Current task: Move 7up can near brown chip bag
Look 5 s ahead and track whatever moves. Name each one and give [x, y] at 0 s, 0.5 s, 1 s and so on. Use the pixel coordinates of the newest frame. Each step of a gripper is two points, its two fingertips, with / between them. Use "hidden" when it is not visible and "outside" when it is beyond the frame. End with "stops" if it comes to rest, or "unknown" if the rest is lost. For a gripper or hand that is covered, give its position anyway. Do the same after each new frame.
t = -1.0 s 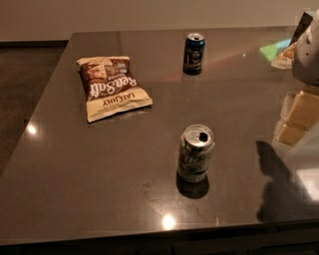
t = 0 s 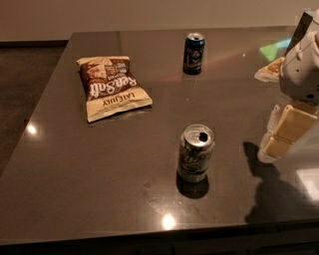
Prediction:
silver 7up can: [195, 153] [195, 153] [195, 153] [195, 153] [195, 153] [195, 148] [192, 136] [190, 127] [190, 126] [181, 112] [170, 98]
robot gripper: [256, 76]/[262, 158] [234, 90]/[239, 171] [215, 99]/[217, 181] [202, 106]/[201, 184] [191, 114]/[187, 177] [185, 124]/[184, 160] [179, 118]/[179, 143] [178, 107]/[176, 133] [178, 106]/[176, 131] [169, 95]/[167, 117] [160, 82]/[156, 101]

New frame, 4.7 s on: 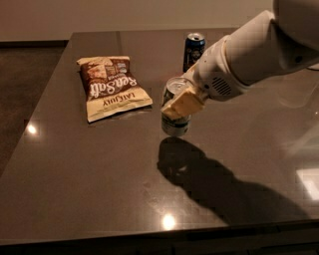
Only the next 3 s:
silver 7up can: [176, 107] [167, 93] [162, 89] [161, 89] [163, 91] stops
robot gripper: [165, 90]/[162, 111] [157, 78]/[153, 96] [153, 74]/[149, 91] [152, 75]/[148, 91] [154, 77]/[150, 93] stops

